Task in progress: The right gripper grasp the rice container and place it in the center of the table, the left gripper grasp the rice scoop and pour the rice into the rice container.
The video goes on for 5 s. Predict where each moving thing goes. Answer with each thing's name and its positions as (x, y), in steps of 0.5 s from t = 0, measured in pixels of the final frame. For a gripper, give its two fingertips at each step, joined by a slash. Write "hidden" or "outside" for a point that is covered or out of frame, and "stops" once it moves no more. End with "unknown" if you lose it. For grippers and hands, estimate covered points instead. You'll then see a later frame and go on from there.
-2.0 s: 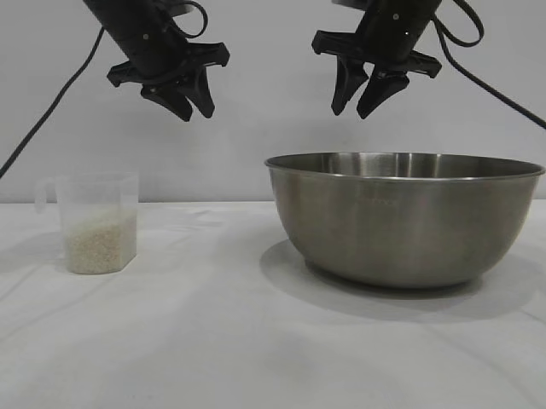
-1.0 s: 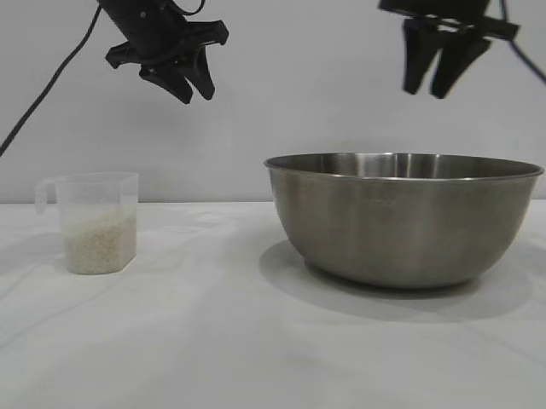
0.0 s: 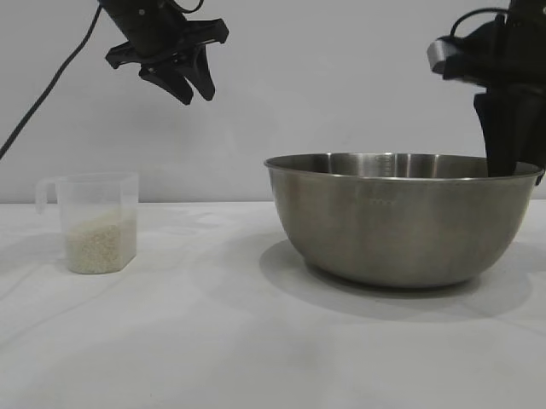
stainless steel bowl: (404, 219) (362, 231) (349, 234) stops
left gripper: (187, 103)/(209, 99) (187, 103)/(209, 99) (187, 101)/(209, 97) (187, 87)/(209, 82) (186, 73)/(208, 68) (184, 71)/(206, 67) (183, 66)/(205, 62) (170, 68)/(193, 65) (95, 48)/(123, 52) (29, 89)/(60, 87) (1, 158)/(25, 155)
right gripper: (501, 185)/(533, 184) (447, 195)/(465, 192) (418, 158)/(457, 159) (459, 67)/(513, 66) outside outside outside outside outside outside outside

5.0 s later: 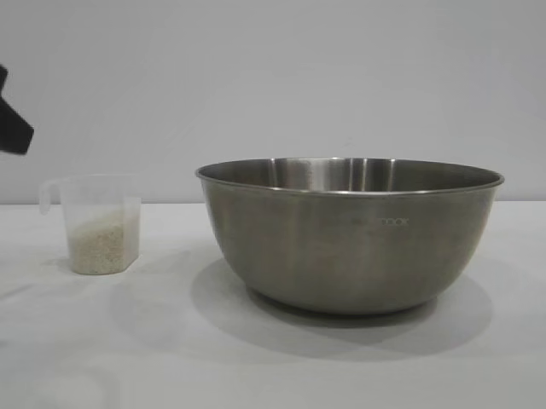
clear plastic measuring cup: (95, 222) (95, 222) (95, 222) (95, 222) (102, 211) (149, 138) (202, 70) (281, 76) (294, 96) (302, 90) (311, 73)
left gripper: (0, 153)/(24, 149) (15, 205)/(32, 225) (13, 211)/(20, 233) (40, 208)/(41, 228) (59, 193)/(67, 211) (120, 109)/(116, 134) (189, 23)/(176, 44) (305, 17)/(284, 27) (334, 36)/(319, 46) (353, 30)/(337, 40) (352, 11)/(333, 19)

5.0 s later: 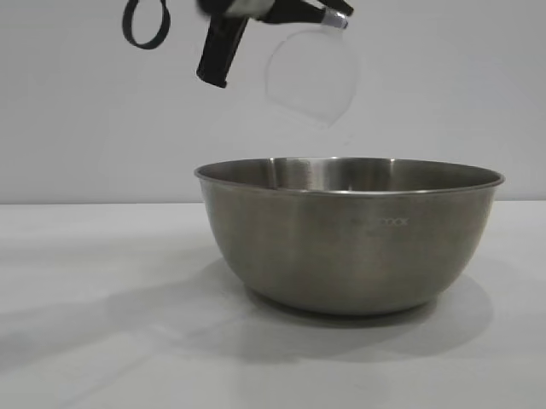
clear plastic measuring cup: (311, 73) (292, 37) (181, 103) (142, 154) (126, 200) (115, 220) stops
left gripper: (352, 11)/(333, 19) (275, 10)/(254, 24) (165, 72)/(143, 97) (126, 117)/(105, 144) (109, 157)/(90, 183) (92, 180)/(76, 206) (77, 186)/(75, 214) outside outside outside outside

